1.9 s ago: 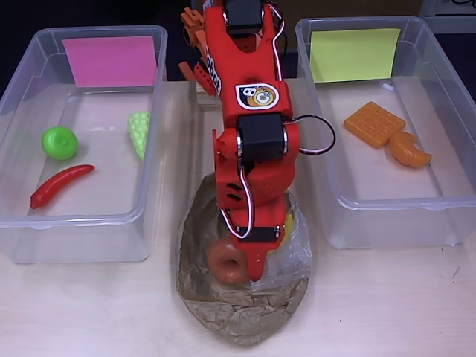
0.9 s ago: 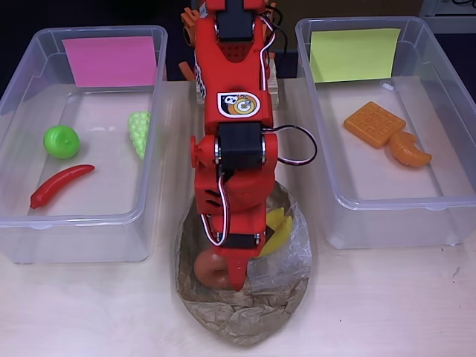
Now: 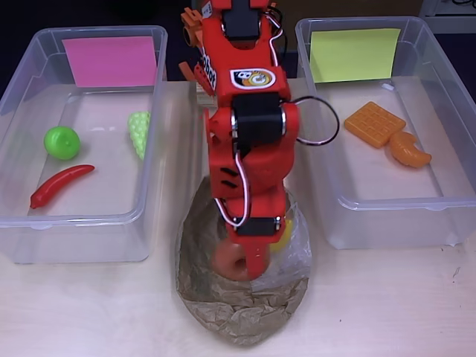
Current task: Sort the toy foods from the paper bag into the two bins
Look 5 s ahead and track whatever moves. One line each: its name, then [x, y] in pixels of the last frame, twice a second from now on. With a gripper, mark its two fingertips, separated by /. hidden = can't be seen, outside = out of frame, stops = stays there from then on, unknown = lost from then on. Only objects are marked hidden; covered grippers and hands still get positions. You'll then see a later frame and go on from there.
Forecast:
brown toy donut: [240, 258] [296, 184] [367, 116] [368, 114] [352, 136] [349, 141] stops
gripper: [248, 244]/[248, 261] [305, 186]/[305, 202] [384, 106]/[382, 118] [383, 109]/[377, 122] [382, 114]/[373, 135] [401, 111]/[408, 121] [347, 127]/[349, 127] [277, 177]/[272, 196] [269, 193]/[246, 215] [267, 217]/[245, 236] [260, 227]/[248, 237]

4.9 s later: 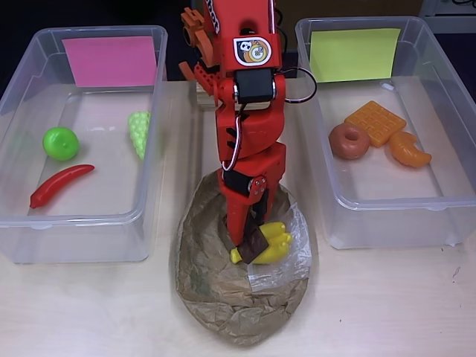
toy chocolate bar: [246, 237] [254, 214] [324, 174] [394, 134] [409, 155] [410, 180] [411, 189] stops
yellow toy banana bunch: [264, 244] [263, 240] [258, 241] [254, 241] stops
gripper: [260, 228]/[245, 240] [261, 212]/[256, 218] [296, 161]/[293, 166] [406, 114]/[408, 119] [419, 157]/[422, 162] [429, 158]/[442, 171] [438, 134]/[462, 143] [351, 141]/[352, 141] [263, 169]/[258, 179] [255, 197]/[248, 217] [262, 210]/[257, 235]

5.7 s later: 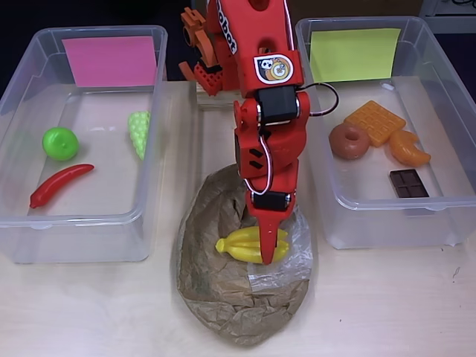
yellow toy banana bunch: [254, 245] [260, 247] [260, 205] [184, 133] [128, 132] [102, 151] [95, 170] [126, 189] [127, 187] [129, 177] [128, 176]
gripper: [272, 230]/[268, 256] [277, 232]/[277, 240] [287, 197]/[287, 205] [222, 131]/[215, 135] [148, 111]/[137, 113] [134, 150]/[125, 154] [122, 164]/[113, 169] [124, 163]/[110, 171] [123, 160]/[107, 169] [116, 137]/[98, 146] [182, 114]/[182, 114]

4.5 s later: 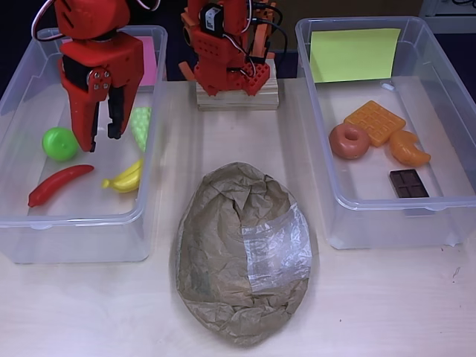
gripper: [116, 137]/[98, 146] [182, 114]/[182, 114] [236, 133]/[236, 133] [243, 152]/[243, 152] [241, 152]/[241, 152] [230, 146]/[230, 146] stops

